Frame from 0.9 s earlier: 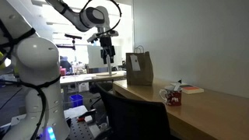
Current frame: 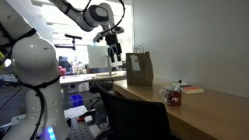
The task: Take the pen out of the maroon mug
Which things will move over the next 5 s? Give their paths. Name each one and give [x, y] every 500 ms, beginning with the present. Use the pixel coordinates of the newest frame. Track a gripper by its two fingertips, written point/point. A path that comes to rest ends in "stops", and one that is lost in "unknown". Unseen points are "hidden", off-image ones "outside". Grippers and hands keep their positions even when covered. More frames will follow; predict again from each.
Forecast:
white marker pen with black cap: [175, 89] [175, 89] [175, 89] [175, 89] [175, 89] [175, 89] [174, 90] [173, 90] [172, 86] [167, 79] [158, 79]
gripper: [119, 61]/[113, 62] [144, 62]/[135, 63] [162, 73]/[151, 72] [174, 81]/[163, 79] [180, 87]/[170, 85] [179, 89]/[171, 86] [177, 93]/[171, 91] [175, 94]/[172, 93] [176, 89]/[173, 88] [169, 73]/[166, 72] [158, 75]/[156, 74]

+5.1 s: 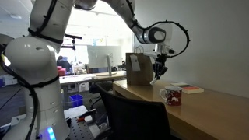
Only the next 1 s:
white marker pen with black cap: [156, 79] [158, 87] [160, 93]
gripper: [158, 79]/[156, 78] [161, 86]/[158, 85] [166, 77]/[159, 74]

